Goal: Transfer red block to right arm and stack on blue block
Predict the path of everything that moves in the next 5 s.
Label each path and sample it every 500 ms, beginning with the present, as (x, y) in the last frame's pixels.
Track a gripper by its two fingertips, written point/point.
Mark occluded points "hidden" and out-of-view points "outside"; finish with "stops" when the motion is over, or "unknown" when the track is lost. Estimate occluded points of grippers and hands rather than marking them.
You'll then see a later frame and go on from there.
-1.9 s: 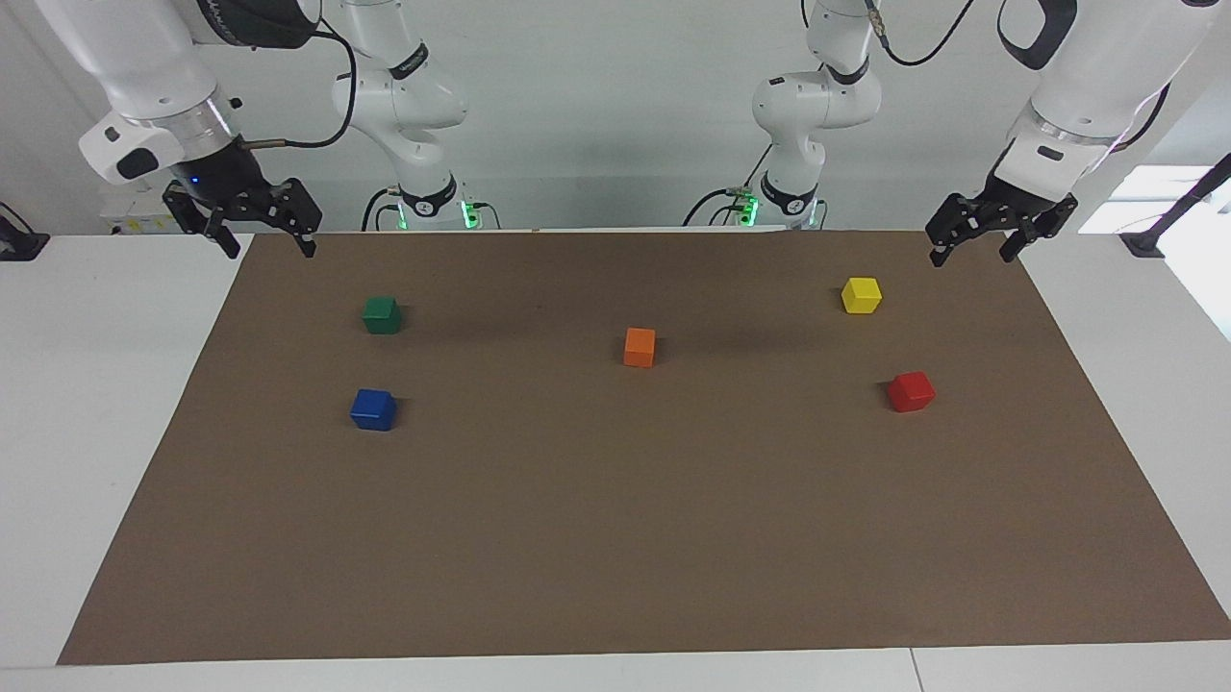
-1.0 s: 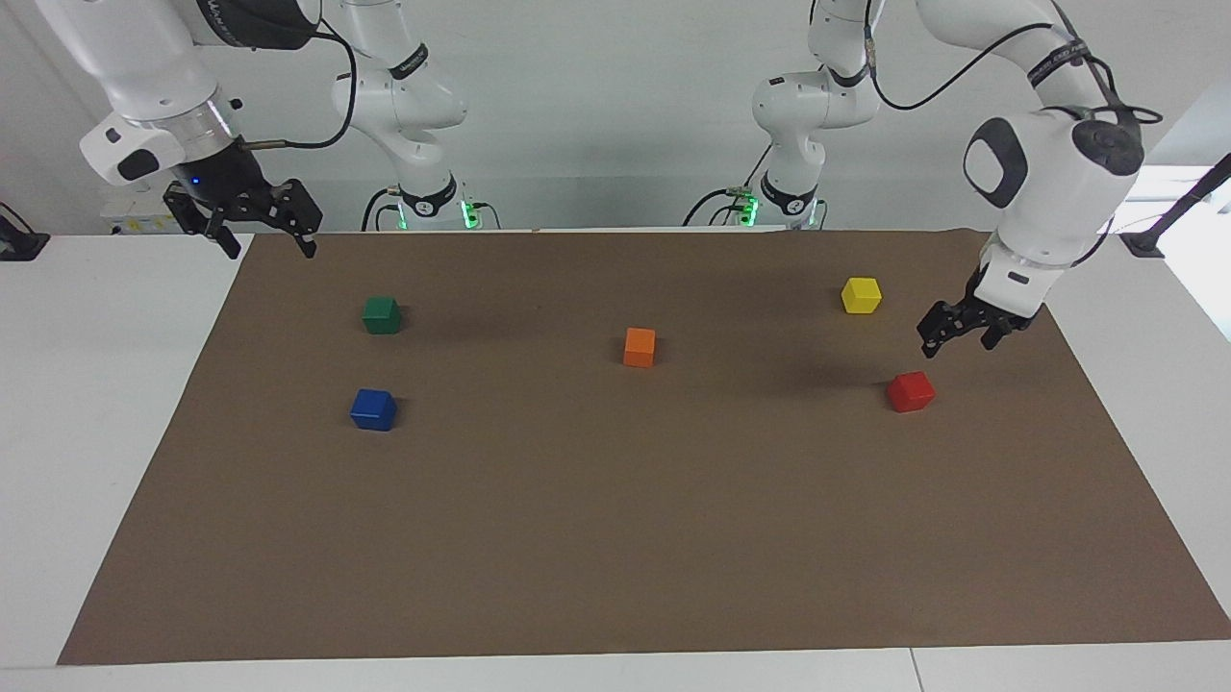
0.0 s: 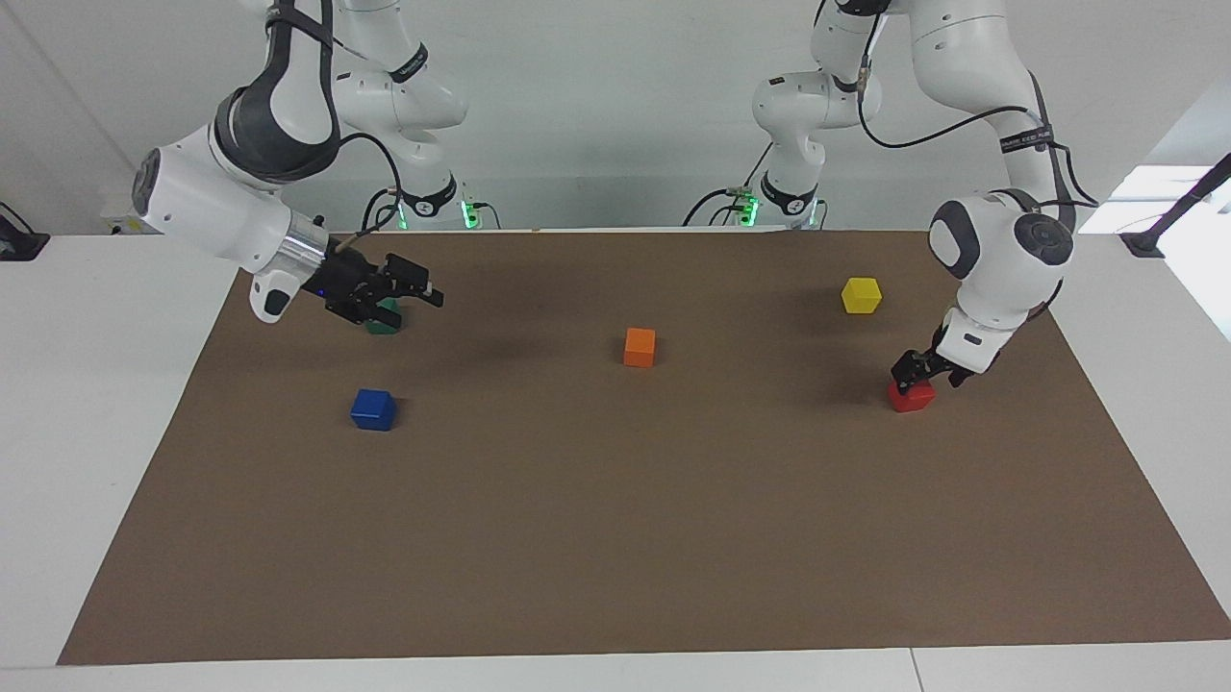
red block: (912, 392) (912, 392) (911, 383) (847, 289) (766, 237) (685, 231) (647, 230) (641, 232) (646, 238) (650, 240) (655, 243)
robot's left gripper: (903, 391)/(952, 383) (895, 400)/(942, 393) (899, 395)/(924, 386) (863, 321)/(880, 303) (746, 248)/(748, 222) (695, 255)/(691, 227) (643, 254)/(638, 227) (645, 256)/(639, 229) (650, 260)/(640, 233) (655, 262)/(644, 234) (714, 286)/(691, 239)
robot's right gripper: (402, 322)/(441, 302) (465, 332)/(485, 304) (528, 345)/(531, 310) (565, 325)/(553, 288) (612, 293)/(584, 258) (623, 270)/(584, 242) (655, 267)/(613, 244) (659, 264)/(617, 240) (669, 254)/(634, 235) (667, 249)/(643, 235) (671, 248)/(647, 233)

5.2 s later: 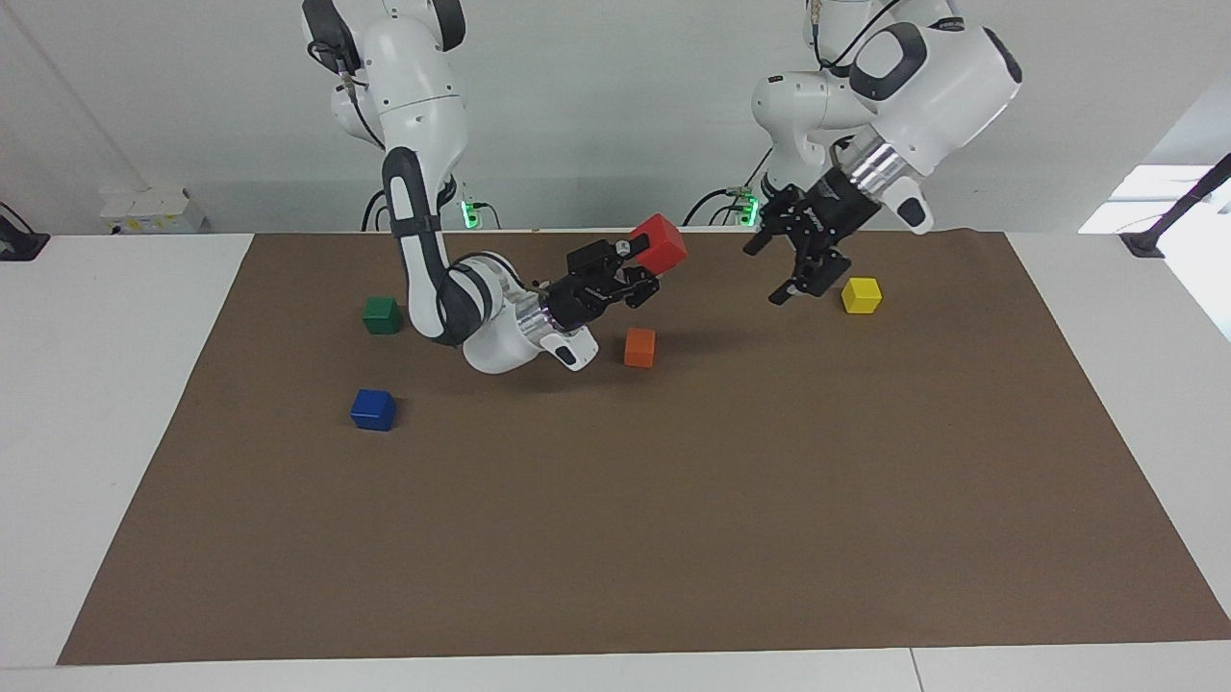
red block: (658, 244) (624, 268) (546, 275) (442, 296) (372, 334) (363, 372) (363, 390) stops
robot's left gripper: (772, 301)/(748, 255) (898, 306)/(898, 273) (942, 289)/(993, 269) (932, 307)/(988, 292) (911, 287)/(969, 274) (915, 293)/(974, 280) stops
robot's right gripper: (672, 254)/(650, 239) (635, 287)/(628, 264) (547, 288)/(556, 263) (428, 302)/(455, 283) (349, 338)/(385, 333) (349, 382)/(383, 379) (347, 397)/(379, 396) (348, 403)/(380, 403) (340, 393)/(392, 395) (311, 361)/(372, 363) (298, 307)/(364, 303)

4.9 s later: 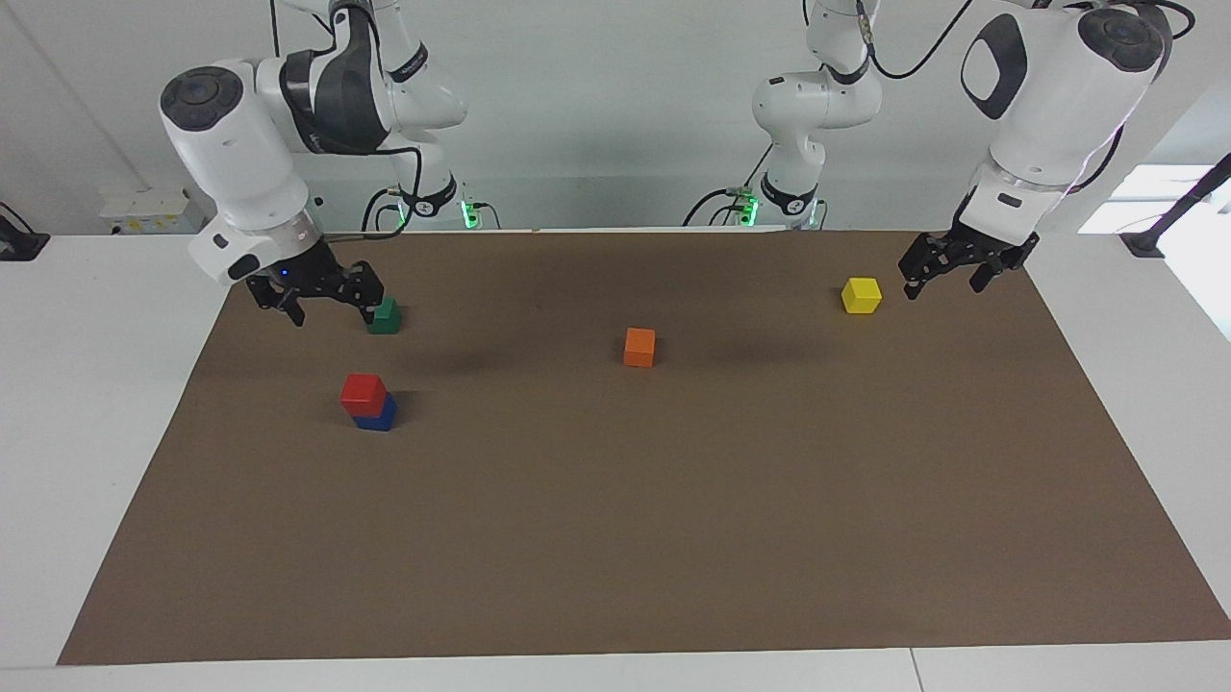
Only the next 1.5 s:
robot's right gripper: (303, 321)/(368, 320) (261, 268)/(332, 262) (257, 259)/(328, 253) (250, 259)/(321, 254)

